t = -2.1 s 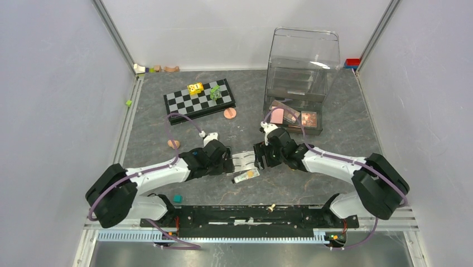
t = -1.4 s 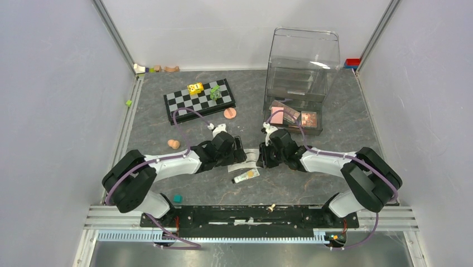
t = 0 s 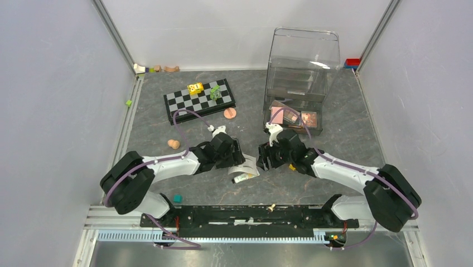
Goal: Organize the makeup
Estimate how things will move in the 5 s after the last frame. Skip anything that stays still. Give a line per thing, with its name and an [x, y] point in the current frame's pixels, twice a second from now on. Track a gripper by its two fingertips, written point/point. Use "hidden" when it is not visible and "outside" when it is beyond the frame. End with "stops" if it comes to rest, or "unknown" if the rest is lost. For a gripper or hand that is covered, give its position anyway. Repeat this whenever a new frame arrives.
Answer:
white eyebrow stencil card: [245, 165] [246, 166] [247, 167] [248, 168] [249, 169] [252, 170] stops
robot's left gripper: [229, 162]/[244, 159] [226, 164]/[241, 164] [223, 165]/[240, 165] [226, 163]/[241, 163] [227, 166]/[240, 166] [232, 170]/[242, 171] [233, 171]/[243, 172] [227, 171]/[240, 172] [229, 164]/[242, 164] [233, 165]/[240, 166] [238, 167]/[240, 167]
robot's right gripper: [257, 164]/[268, 158] [254, 172]/[264, 159] [262, 170]/[276, 164] [266, 177]/[276, 181] [262, 179]/[271, 186] [259, 175]/[265, 184] [260, 171]/[267, 179] [267, 170]/[277, 177] [262, 171]/[272, 178] stops

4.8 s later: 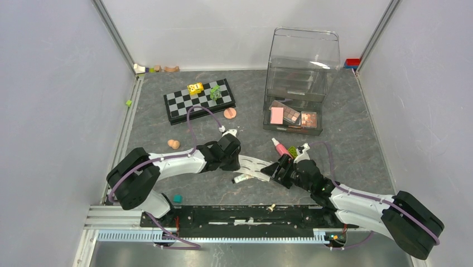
white eyebrow stencil card: [254, 167] [254, 165] [254, 163] [254, 160] [254, 158] [253, 156] [252, 152] [261, 142] [281, 128] [286, 120] [287, 111]
robot's left gripper: [237, 166]/[239, 166] [239, 167]/[240, 167] [239, 167]/[241, 167] [239, 167]/[241, 167] [239, 167]/[241, 167] [240, 167]/[241, 167] [235, 169]/[239, 169] [225, 148]/[237, 148] [200, 152]/[214, 153] [194, 155]/[207, 156] [193, 155]/[207, 156]
robot's right gripper: [262, 171]/[271, 178] [261, 171]/[271, 178] [262, 167]/[271, 172] [264, 164]/[270, 166] [261, 162]/[264, 164] [258, 155]/[260, 157] [257, 151]/[257, 151] [266, 142]/[266, 142] [286, 126]/[286, 126] [292, 119]/[292, 119] [297, 114]/[297, 114]

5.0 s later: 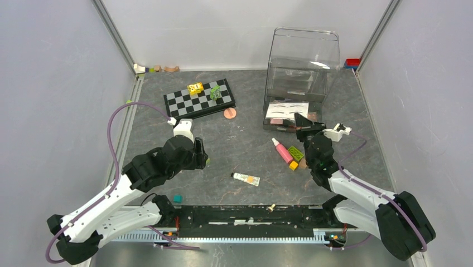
robot's left gripper: [193, 155]/[207, 156] [189, 154]/[203, 155] [189, 154]/[203, 155] [189, 154]/[203, 155] [189, 154]/[203, 155] [189, 154]/[203, 155] [189, 155]/[203, 156] [189, 155]/[203, 156] [189, 155]/[204, 156] [189, 155]/[203, 156] [183, 152]/[198, 153]
robot's right gripper: [297, 114]/[297, 114] [297, 115]/[297, 115] [296, 110]/[296, 110] [295, 107]/[297, 113] [299, 105]/[302, 115] [305, 109]/[309, 120] [296, 110]/[301, 121] [292, 103]/[297, 114] [292, 112]/[300, 117] [290, 128]/[298, 129] [285, 136]/[293, 134]

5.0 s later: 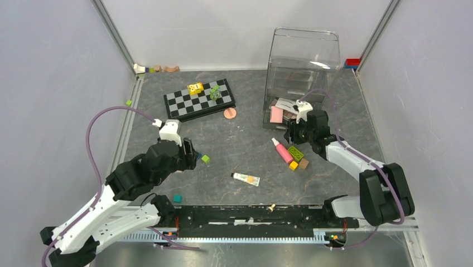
white eyebrow stencil card: [293, 107] [293, 97] [293, 88] [294, 86] stops
clear drawer with makeup palettes: [293, 116] [294, 106] [295, 97] [295, 95] [295, 93] stops
robot's left gripper: [183, 152]/[198, 153] [184, 153]/[199, 154] [184, 153]/[199, 154] [184, 153]/[199, 154] [184, 153]/[199, 154] [184, 153]/[199, 154] [184, 153]/[199, 154] [184, 153]/[200, 154] [183, 153]/[203, 154] [182, 162]/[203, 158] [184, 161]/[206, 158]
robot's right gripper: [285, 136]/[293, 134] [285, 123]/[295, 120] [285, 112]/[293, 109] [285, 110]/[291, 108] [287, 109]/[292, 107] [283, 104]/[288, 102] [280, 105]/[285, 102] [281, 112]/[289, 109] [285, 141]/[295, 137] [288, 151]/[301, 148] [292, 152]/[306, 150]

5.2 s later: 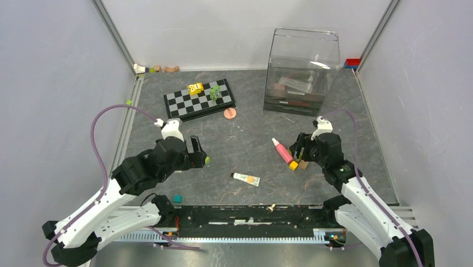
clear drawer with purple eyelash curler: [295, 97] [295, 97] [295, 97] [295, 97] [295, 97] [295, 97] [295, 97] [295, 96] [295, 97] [294, 102] [294, 107]
robot's left gripper: [183, 156]/[205, 154] [177, 152]/[200, 153] stops
robot's right gripper: [290, 147]/[304, 147] [291, 127]/[300, 133] [293, 115]/[296, 122] [289, 106]/[290, 114] [288, 106]/[288, 113] [289, 103]/[290, 110] [289, 105]/[290, 111] [290, 104]/[290, 106] [290, 105]/[290, 105] [291, 113]/[291, 113] [289, 120]/[289, 120]

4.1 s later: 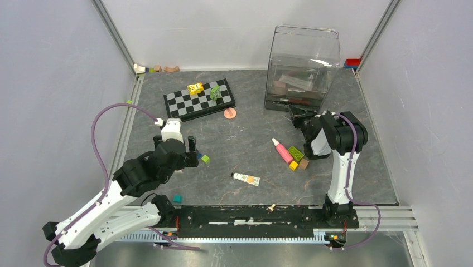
clear drawer with purple eyelash curler: [295, 97] [294, 103] [294, 109] [293, 114] stops
robot's right gripper: [291, 106]/[291, 106] [291, 114]/[291, 114] [289, 121]/[289, 121] [290, 124]/[290, 124] [289, 124]/[289, 127] [290, 120]/[292, 125] [292, 129]/[298, 131] [273, 143]/[281, 140] [242, 161]/[251, 151] [240, 161]/[247, 149] [241, 175]/[247, 162]

